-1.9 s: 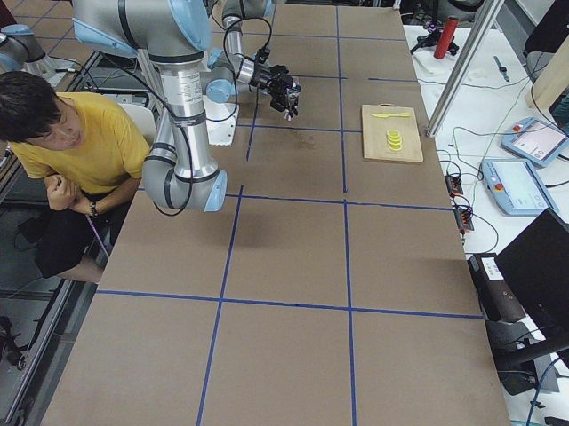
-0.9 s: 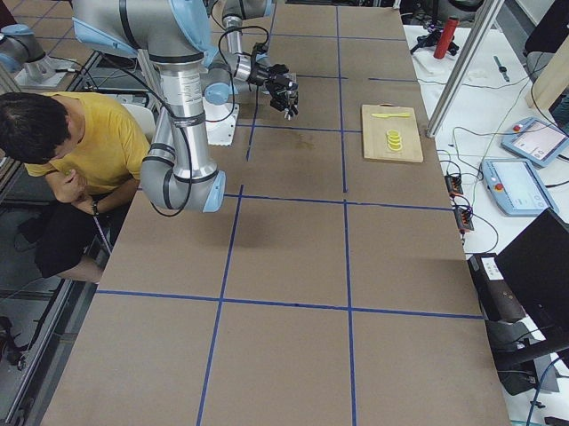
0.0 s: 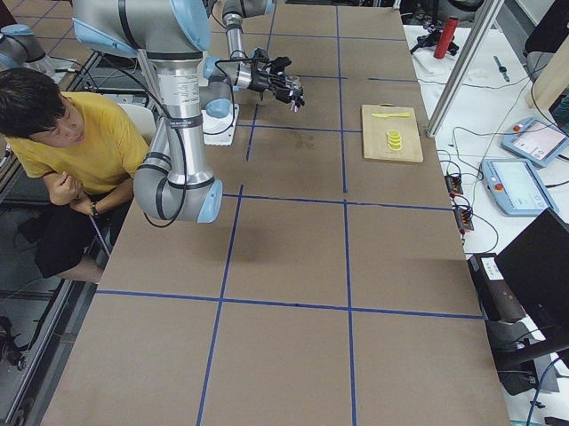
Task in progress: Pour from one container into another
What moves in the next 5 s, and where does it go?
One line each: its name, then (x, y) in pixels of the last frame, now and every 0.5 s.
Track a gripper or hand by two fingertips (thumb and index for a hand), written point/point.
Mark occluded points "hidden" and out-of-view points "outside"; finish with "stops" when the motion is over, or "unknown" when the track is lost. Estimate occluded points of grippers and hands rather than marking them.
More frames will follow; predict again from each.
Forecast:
small clear glass cup: (294, 87) (301, 99) (307, 111) (310, 118) (312, 124) (314, 128) (316, 131) stops
steel jigger: (295, 99) (305, 87) (317, 73) (326, 57) (327, 43) (327, 37) (327, 35) (326, 35) (324, 40) (322, 44) (321, 45)
robot's left gripper: (302, 107)/(298, 109) (312, 94)/(310, 96) (324, 80)/(322, 83) (336, 64)/(334, 67) (335, 51)/(334, 54) (331, 42)/(331, 44) (331, 40)/(331, 41) (330, 42)/(330, 43) (327, 48)/(327, 50) (325, 51)/(325, 53) (324, 53)/(324, 54)
robot's right gripper: (296, 91)/(299, 96) (306, 107)/(308, 113) (311, 115)/(313, 121) (314, 121)/(316, 127) (316, 127)/(318, 133) (319, 135)/(320, 141) stops

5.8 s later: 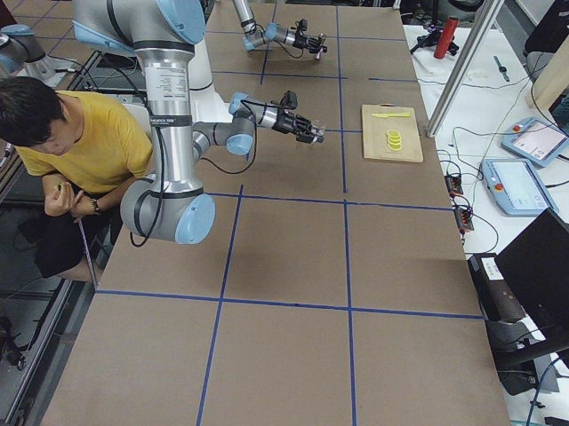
robot's left gripper: (323, 54)/(323, 56) (323, 55)/(323, 57) (321, 53)/(321, 59) (318, 54)/(318, 62) (314, 52)/(313, 59) (308, 50)/(306, 57) (302, 38)/(300, 44) (299, 26)/(297, 33) (297, 30)/(295, 36) (304, 29)/(302, 36) (322, 27)/(319, 35)

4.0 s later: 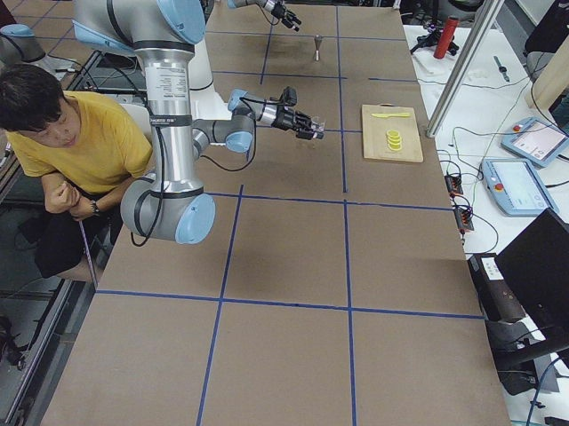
small clear glass cup: (317, 127) (317, 129) (317, 131) (317, 135) (317, 139) (316, 154) (315, 168) (315, 177) (315, 181) stops
hand on the left: (67, 183)/(72, 188) (65, 184)/(70, 189) (63, 184)/(69, 189) (61, 184)/(68, 188) (60, 183)/(67, 187) (62, 181)/(68, 186) (64, 179)/(70, 185) (63, 181)/(69, 186) (62, 182)/(69, 187) (68, 177)/(74, 182) (73, 171)/(80, 177)
hand on the right: (77, 198)/(70, 207) (76, 196)/(69, 206) (75, 194)/(68, 205) (75, 192)/(68, 204) (75, 189)/(68, 203) (75, 190)/(68, 204) (75, 191)/(68, 204) (75, 192)/(68, 204) (76, 191)/(68, 203) (81, 189)/(71, 201) (85, 186)/(74, 198)
robot's left gripper: (297, 30)/(295, 36) (305, 29)/(303, 36) (323, 27)/(320, 35) (344, 22)/(341, 31) (346, 17)/(345, 24) stops
robot's right gripper: (321, 130)/(322, 137) (321, 131)/(322, 138) (321, 134)/(323, 141) (321, 135)/(323, 142) (321, 143)/(322, 150) (319, 158)/(320, 167) (318, 171)/(319, 180) (318, 178)/(319, 186) (319, 182)/(319, 190) stops

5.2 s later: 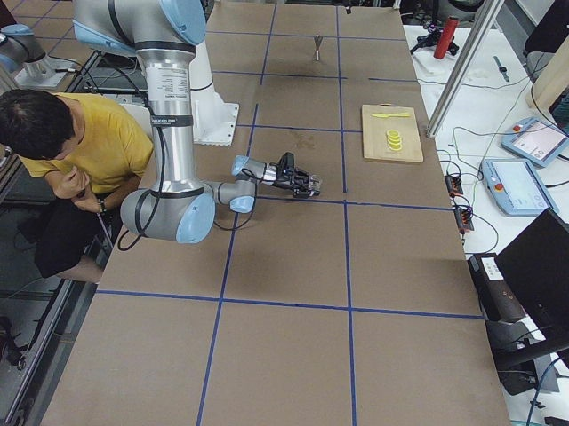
hand on the left: (76, 169)/(82, 175) (75, 171)/(81, 177) (74, 172)/(81, 178) (74, 172)/(81, 178) (72, 172)/(80, 178) (70, 173)/(77, 178) (67, 174)/(75, 179) (65, 177)/(73, 181) (63, 179)/(71, 183) (62, 181)/(69, 185) outside
robot's right gripper: (318, 185)/(319, 194) (316, 182)/(317, 196) (314, 181)/(316, 198) (309, 180)/(311, 197) (297, 179)/(299, 196) (288, 192)/(291, 211) (285, 215)/(289, 236) (303, 224)/(307, 246) (335, 223)/(341, 245) (366, 232)/(376, 256) (353, 255)/(365, 284)

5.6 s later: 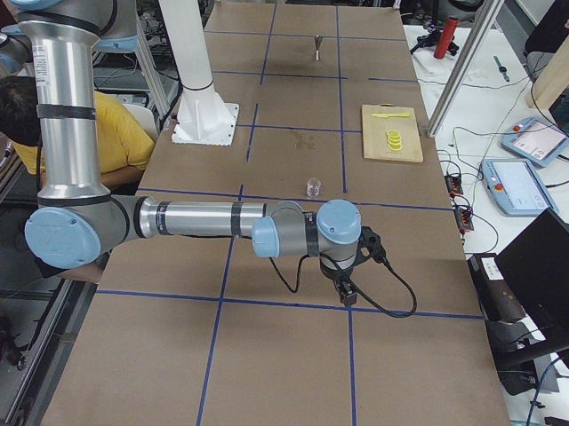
robot's left gripper: (329, 2)/(327, 9) (314, 2)/(313, 8) outside/(310, 5) outside/(310, 5) outside/(308, 6) stops
robot's right gripper: (327, 269)/(343, 298) (317, 261)/(331, 291) (310, 260)/(321, 290) (309, 252)/(321, 281) (302, 253)/(314, 281) (296, 253)/(306, 281) (290, 257)/(299, 286) (286, 259)/(295, 288) stops

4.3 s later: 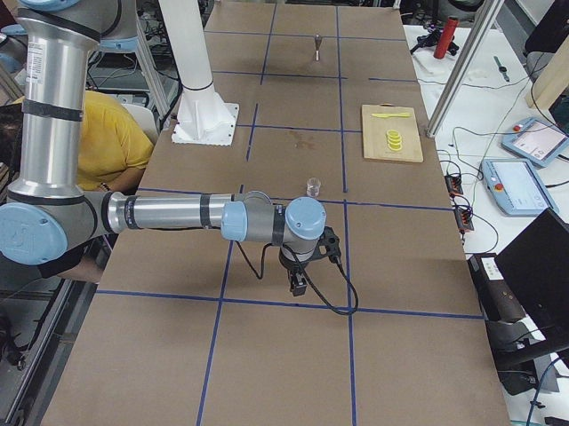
robot's right gripper: (285, 260)/(293, 289) (285, 259)/(293, 289) (286, 258)/(294, 288) (292, 254)/(295, 284) (294, 255)/(298, 285) (296, 255)/(300, 284) (302, 258)/(304, 288) (301, 262)/(303, 292) (302, 259)/(303, 289) stops

